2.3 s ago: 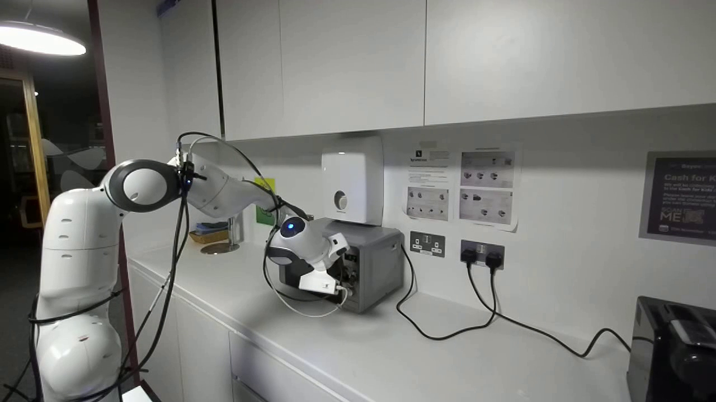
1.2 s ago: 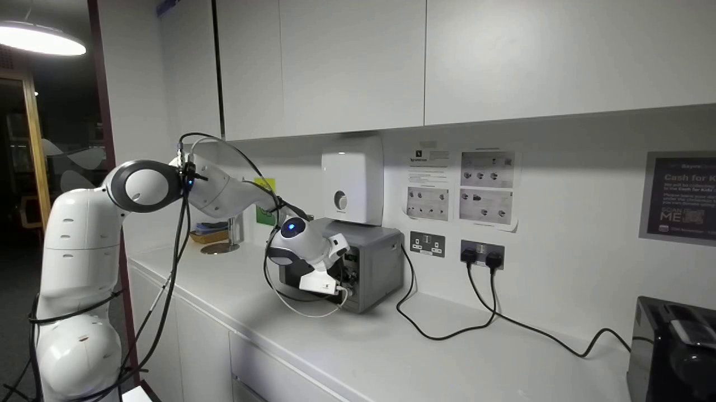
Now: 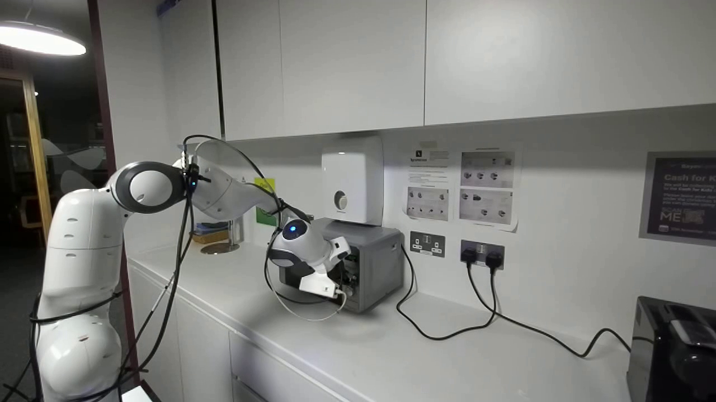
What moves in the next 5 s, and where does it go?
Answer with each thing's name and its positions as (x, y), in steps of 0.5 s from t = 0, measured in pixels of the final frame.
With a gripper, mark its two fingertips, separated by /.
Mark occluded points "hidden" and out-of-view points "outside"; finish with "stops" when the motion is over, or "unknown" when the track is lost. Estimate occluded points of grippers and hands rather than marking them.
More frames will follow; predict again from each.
gripper: (352, 287)/(352, 287) (353, 286)/(352, 286) (353, 287)/(352, 287) (353, 286)/(352, 286) (352, 286)/(352, 286) (353, 286)/(352, 286) (350, 298)/(349, 298) (339, 310)/(338, 310) (326, 296)/(325, 296) (316, 283)/(315, 283) (313, 283)/(313, 284)

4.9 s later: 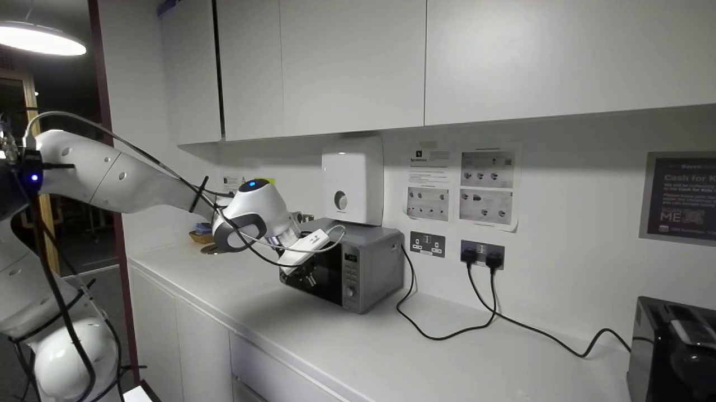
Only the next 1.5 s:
gripper: (314, 283)/(313, 283) (306, 288)/(305, 288) (311, 281)/(297, 290) (315, 275)/(289, 291)

